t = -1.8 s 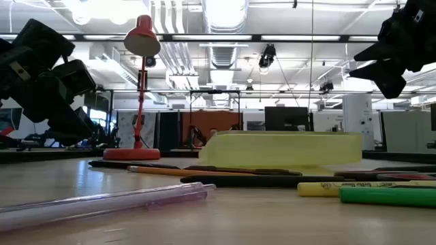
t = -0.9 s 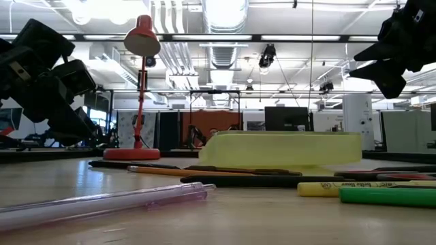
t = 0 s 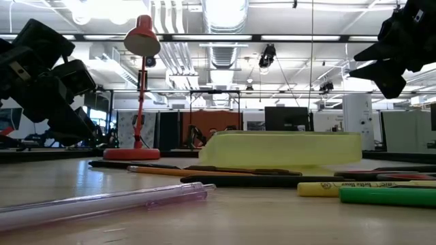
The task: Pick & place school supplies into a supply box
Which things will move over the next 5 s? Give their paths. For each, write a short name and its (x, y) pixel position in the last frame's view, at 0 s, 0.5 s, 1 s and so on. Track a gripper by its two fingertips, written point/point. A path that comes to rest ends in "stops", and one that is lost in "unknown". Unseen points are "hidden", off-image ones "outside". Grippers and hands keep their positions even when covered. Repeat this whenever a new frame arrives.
red and grey scissors: (394, 176) (394, 176) (394, 176) (394, 176) (394, 176) (394, 176) (394, 176) (396, 176) (367, 148) (338, 120) (315, 97)
robot's right gripper: (354, 63)/(350, 75) (346, 4)/(339, 23) outside/(325, 18) (362, 78)/(362, 94) outside (397, 146)/(370, 145) (409, 183)/(379, 176) (419, 205)/(392, 197) (414, 199)/(404, 196) (363, 122)/(360, 122) (269, 99)/(269, 98)

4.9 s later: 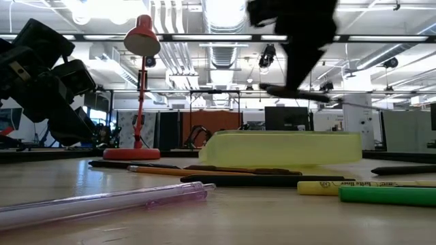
black pen: (134, 165) (134, 165) (134, 165) (134, 165) (134, 165) (134, 165) (135, 165) (134, 144) (194, 123) (274, 114) hidden
black pen: (251, 171) (251, 171) (251, 171) (251, 171) (251, 171) (251, 171) (251, 171) (225, 169) (208, 167) stops
robot's left gripper: (87, 136)/(79, 127) (87, 136)/(79, 126) (89, 134)/(81, 124) (91, 132)/(87, 120) (107, 122)/(100, 116) (124, 146)/(114, 146) (115, 180)/(105, 181) (108, 173)/(107, 173) (206, 76)/(206, 76) (279, 128)/(280, 127) (271, 136)/(276, 133)
robot's right gripper: (286, 96)/(286, 95) (248, 121)/(248, 121) (238, 127)/(241, 127) (232, 107)/(238, 108) (245, 97)/(249, 98) (275, 98)/(278, 97) (312, 95)/(312, 88) (336, 62)/(341, 61) (332, 67)/(336, 66) (340, 54)/(343, 55) (347, 59)/(351, 59)

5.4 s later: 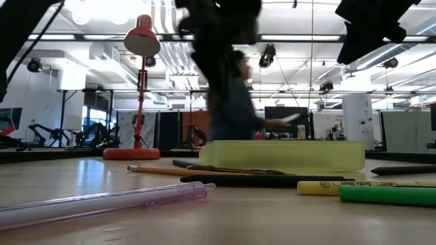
black pen: (208, 167) (208, 167) (208, 167) (192, 158) (201, 132) (252, 114) hidden hidden hidden hidden hidden
black pen: (413, 170) (413, 170) (413, 170) (413, 170) (413, 170) (413, 170) (413, 170) (413, 170) (409, 170) (405, 170) (417, 157)
robot's left gripper: (223, 101)/(218, 97) (184, 150)/(173, 152) (188, 164)/(178, 167) (163, 172)/(162, 173) (205, 107)/(205, 107) (274, 129)/(275, 128) (266, 151)/(269, 149) (261, 99)/(264, 96) (233, 86)/(237, 81) (189, 74)/(192, 69) (188, 61)/(191, 55)
robot's right gripper: (338, 63)/(343, 64) (334, 65)/(338, 66) (334, 66)/(338, 66) (335, 68)/(339, 68) (334, 69)/(338, 69) (349, 79)/(351, 80) (394, 89)/(389, 89) (417, 129)/(402, 126) (424, 170)/(403, 163) (435, 185)/(427, 183) outside

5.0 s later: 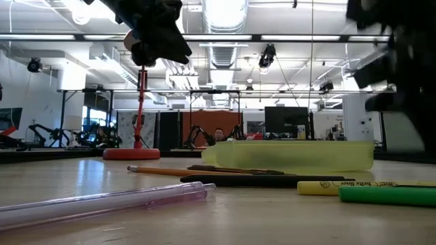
black pen: (417, 157) (335, 97) hidden hidden hidden hidden hidden hidden hidden hidden hidden
orange wooden pencil: (192, 173) (192, 173) (192, 173) (192, 173) (192, 173) (192, 173) (192, 173) (192, 173) (178, 151) (176, 175) (158, 177)
robot's left gripper: (188, 61)/(191, 55) (182, 66)/(184, 60) (165, 82)/(166, 76) (142, 99)/(136, 94) (142, 127)/(134, 125) (174, 155)/(165, 155) (163, 173)/(154, 175) (154, 179)/(152, 180) (146, 144)/(146, 144) (213, 83)/(213, 83) (150, 111)/(150, 111)
robot's right gripper: outside (333, 104)/(333, 104) (306, 130)/(304, 130) (309, 95)/(303, 97) (338, 84)/(342, 90) (374, 86)/(373, 89) (375, 86)/(374, 89) (372, 88)/(371, 90) (375, 88)/(375, 90) (357, 62)/(373, 67) (377, 64)/(391, 70)

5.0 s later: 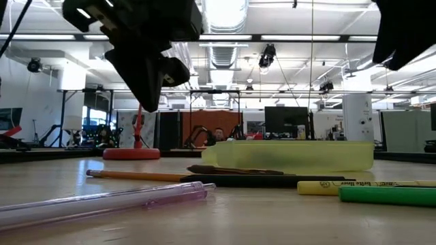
orange wooden pencil: (158, 177) (158, 177) (159, 177) (161, 177) (162, 177) (155, 164) (202, 109) (270, 113) (292, 157) (294, 163) (294, 163)
robot's left gripper: (150, 111)/(150, 111) (166, 132)/(154, 130) (170, 153)/(157, 152) (174, 193)/(165, 196) (159, 221)/(158, 222) (157, 164)/(156, 164) (220, 103)/(220, 102) (287, 98)/(288, 97) (293, 143)/(294, 143) (289, 129)/(294, 128) (271, 99)/(268, 96)
robot's right gripper: (377, 64)/(391, 70) (386, 89)/(398, 92) (381, 87)/(394, 91) (382, 88)/(394, 91) (384, 91)/(396, 94) (386, 96)/(399, 98) (381, 86)/(399, 88) (391, 66)/(411, 73) (410, 62)/(430, 70) (413, 63)/(433, 70) (417, 65)/(432, 71)

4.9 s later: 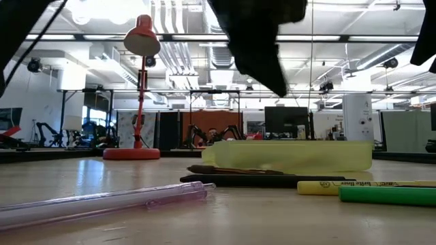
dark brown pen: (238, 171) (238, 171) (238, 171) (243, 171) (244, 171) (215, 169) (274, 88) (279, 152) hidden hidden hidden
robot's left gripper: (281, 96)/(281, 93) (217, 121)/(211, 119) (195, 153)/(189, 154) (202, 170)/(195, 173) (187, 185)/(184, 186) (171, 163)/(170, 163) (243, 98)/(243, 98) (248, 138)/(252, 135) (235, 74)/(238, 65) (198, 91)/(199, 83) (179, 100)/(179, 93)
robot's right gripper: (416, 64)/(433, 70) (424, 76)/outside (427, 85)/outside (423, 86)/outside (423, 86)/outside (423, 87)/outside (422, 88)/outside outside outside outside outside

